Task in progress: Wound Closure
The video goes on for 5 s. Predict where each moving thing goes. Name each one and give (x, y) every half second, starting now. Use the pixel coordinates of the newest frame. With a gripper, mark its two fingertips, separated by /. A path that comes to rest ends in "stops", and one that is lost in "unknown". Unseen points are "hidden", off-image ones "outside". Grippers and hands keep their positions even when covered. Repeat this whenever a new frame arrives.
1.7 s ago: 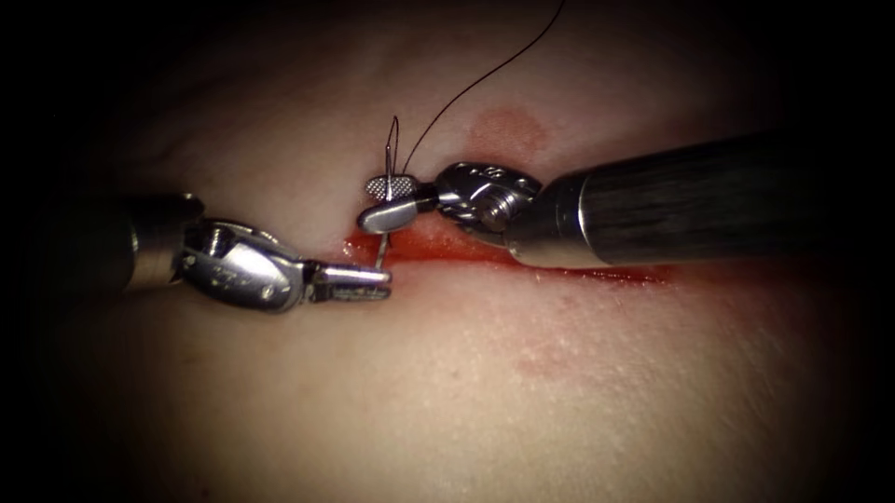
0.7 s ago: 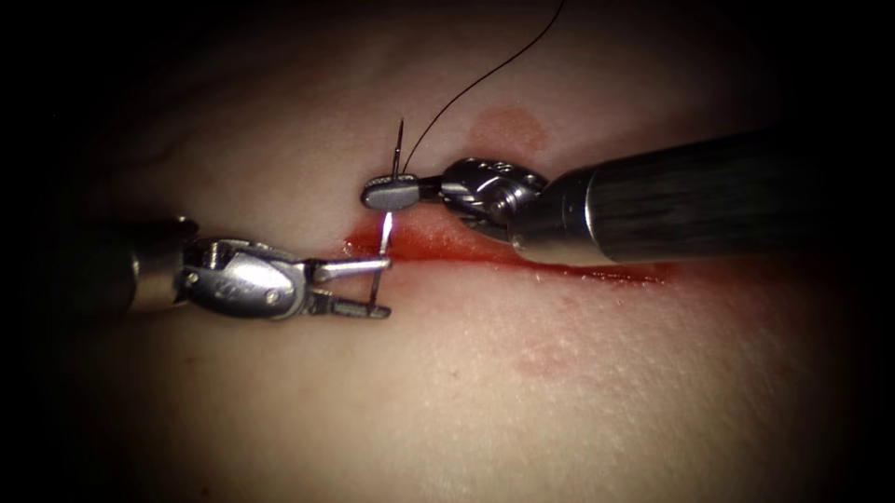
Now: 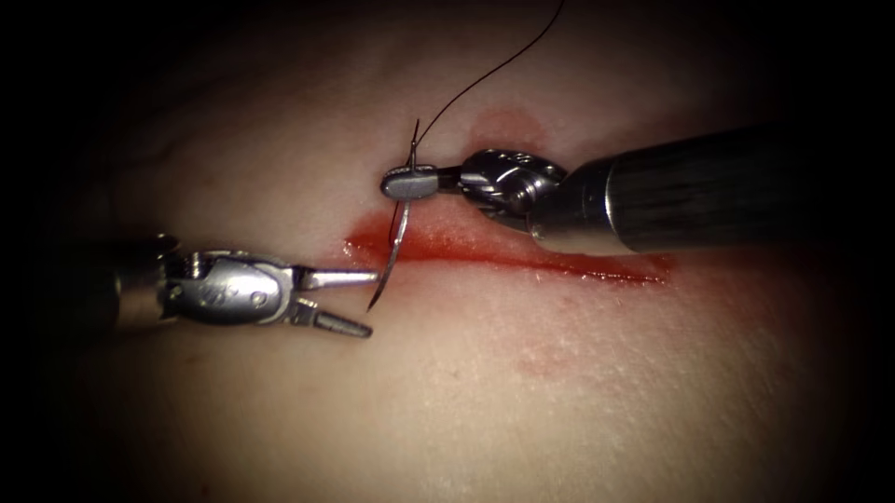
curved metal suture needle: (401, 218) (411, 219) (421, 221) (427, 222) (420, 220) (424, 212) (425, 199) (424, 197) (414, 199) (401, 202) (389, 204)
black suture thread: (429, 127) (429, 128) (428, 128) (428, 129) (426, 130) (423, 132) (420, 136) (418, 138) (417, 141) (415, 145) (413, 148)
left gripper: (379, 277)/(372, 333) (380, 264)/(375, 305) (382, 252)/(379, 277) (384, 243)/(382, 255) (387, 250)/(384, 260) (392, 250)/(389, 259) (398, 253)/(394, 261) (393, 260)/(388, 267) (383, 263)/(377, 270) (372, 265)/(366, 273) (361, 267)/(355, 275)
right gripper: (382, 177)/(382, 186) (391, 175)/(391, 184) (401, 172)/(400, 183) (406, 169)/(405, 181) (398, 162)/(397, 175) (402, 151)/(401, 163) (403, 139)/(401, 152) (401, 135)/(398, 151) (390, 137)/(387, 154) (377, 141)/(374, 159) (364, 145)/(361, 163)

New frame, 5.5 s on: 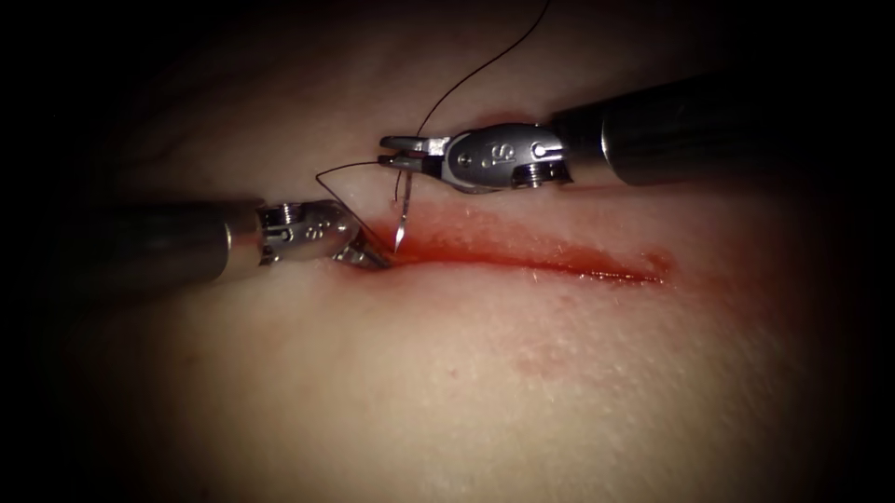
curved metal suture needle: (404, 205) (404, 207) (403, 207) (392, 218) (389, 225) (388, 233) (388, 241) (387, 249) stops
black suture thread: (413, 145) (411, 147) (411, 149) (408, 157) (408, 165) (407, 167) (406, 169) (404, 170) (404, 168) stops
left gripper: (392, 261)/(386, 268) (390, 261)/(383, 268) (375, 269)/(368, 276) stops
right gripper: (380, 142)/(378, 159) (379, 144)/(376, 162) (377, 144)/(375, 162) (365, 156)/(364, 174) (362, 165)/(361, 183) (363, 173)/(361, 191) (364, 181)/(362, 199) (365, 188)/(362, 207) stops

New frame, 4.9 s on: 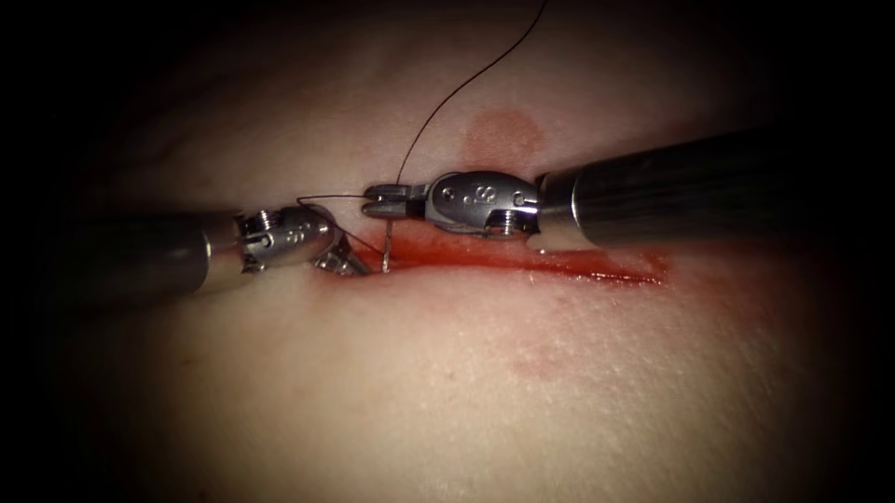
curved metal suture needle: (386, 249) (385, 249) (385, 247) (384, 247) (382, 247) (381, 248) (380, 248) (384, 245) (392, 234) (387, 215) (394, 205)
black suture thread: (404, 162) (403, 160) (403, 156) (403, 155) (403, 153) (403, 152) (404, 151) (406, 149) stops
right gripper: (364, 193)/(362, 210) (363, 194)/(361, 209) (364, 194)/(361, 207) (365, 199)/(362, 210) (367, 203)/(364, 213) (366, 207)/(363, 216) (362, 209)/(359, 218) (365, 208)/(362, 218) (374, 196)/(371, 207) (363, 174)/(361, 183) (367, 163)/(365, 173)

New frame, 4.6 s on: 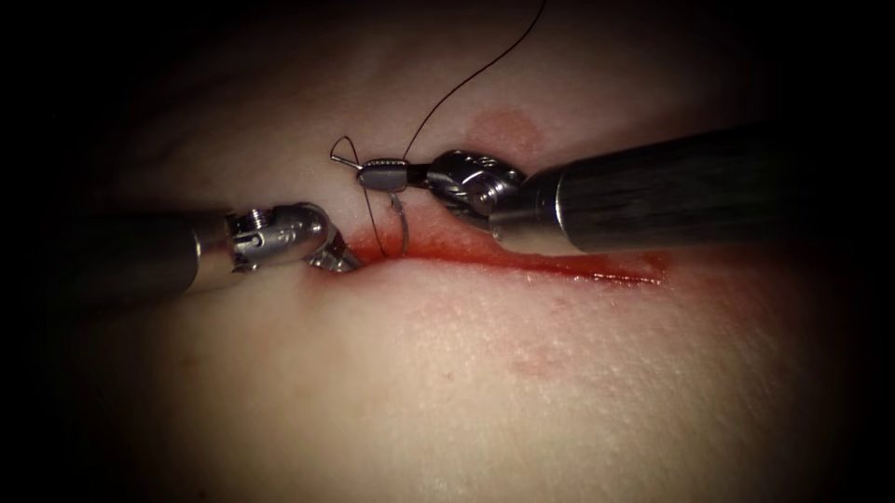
curved metal suture needle: (386, 211) (396, 204) (405, 178) (408, 187) (401, 235) (400, 236) (391, 244) (383, 252) (380, 261) stops
black suture thread: (410, 147) (411, 145) (415, 138) (413, 138) (407, 148) (408, 152) (407, 156) (405, 160) (404, 165) stops
left gripper: (361, 267)/(354, 275) (363, 269)/(356, 276) (365, 270)/(358, 277) (364, 265)/(357, 274) (354, 239)/(350, 263) (357, 240)/(352, 271) (368, 244)/(363, 278) (380, 247)/(373, 284) (389, 249)/(380, 287) (399, 257)/(389, 295) (407, 279)/(400, 303)
right gripper: (359, 169)/(358, 177) (369, 162)/(367, 171) (380, 133)/(378, 143) (390, 137)/(387, 146) (386, 179)/(383, 187) (386, 177)/(385, 189) (376, 186)/(376, 199) (366, 194)/(367, 209) (361, 204)/(362, 219) stops

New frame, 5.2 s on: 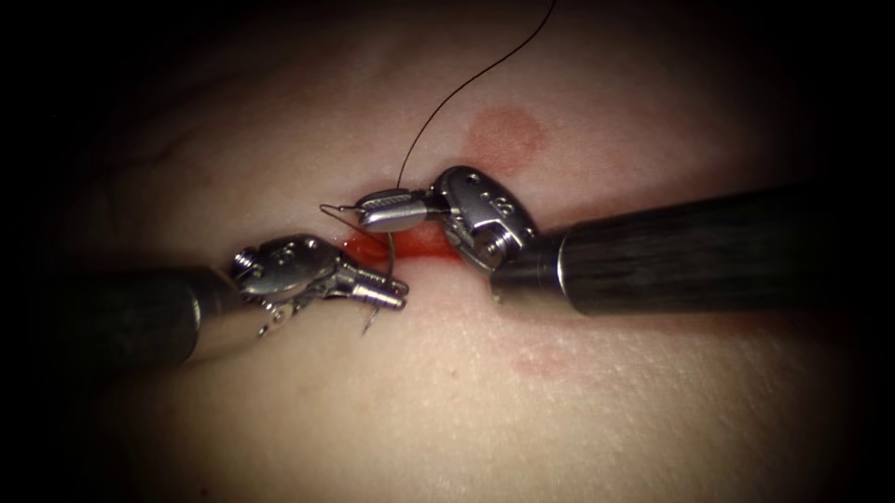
curved metal suture needle: (380, 261) (363, 261) (346, 260) (346, 280) (328, 310) (281, 352) (290, 358) (355, 315) (388, 287) (420, 260) (417, 261)
black suture thread: (403, 168) (403, 166) (404, 164) (402, 171) (401, 179) (399, 187) (399, 190) (399, 185) (400, 180) stops
left gripper: (408, 289)/(403, 305) (404, 294)/(398, 308) (399, 299)/(394, 311) (393, 315)/(390, 341) (354, 328)/(347, 377) (287, 354)/(275, 409) (289, 353)/(281, 409) (359, 313)/(357, 367) (393, 287)/(392, 343) (427, 261)/(427, 319) (423, 264)/(422, 322)
right gripper: (358, 204)/(359, 219) (367, 180)/(372, 212) (376, 156)/(385, 204) (377, 194)/(385, 245) (378, 211)/(383, 261) (381, 210)/(386, 260) (380, 224)/(384, 274) (389, 239)/(391, 289) (419, 243)/(419, 293) (449, 247)/(446, 296) (444, 261)/(440, 280)

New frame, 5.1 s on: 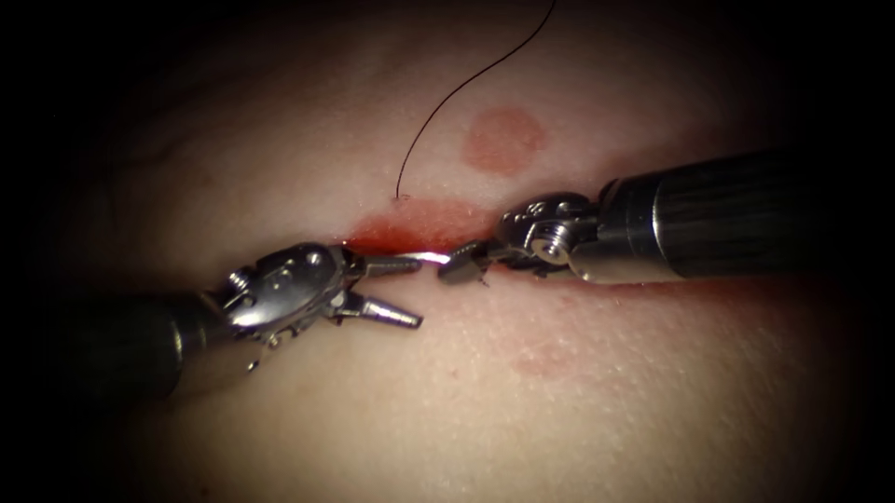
curved metal suture needle: (417, 261) (414, 213) (418, 180) (422, 198) (385, 195) (387, 201) (394, 214) (384, 222) (379, 224) (374, 227) (368, 228)
left gripper: (422, 264)/(421, 323) (411, 258)/(413, 317) (405, 231)/(413, 287) (404, 205)/(414, 253) (408, 214)/(416, 258) (405, 219)/(411, 255) (395, 206)/(398, 244) (402, 213)/(405, 252) (402, 220)/(405, 256) (406, 210)/(409, 245) (414, 221)/(417, 232)
right gripper: (443, 264)/(439, 277) (451, 234)/(448, 244) (454, 221)/(454, 229) (447, 241)/(447, 250) (409, 239)/(409, 249) (413, 244)/(411, 254) (419, 256)/(416, 266) (409, 264)/(406, 274) (406, 266)/(403, 276) (401, 269)/(398, 279) (422, 256)/(393, 277)

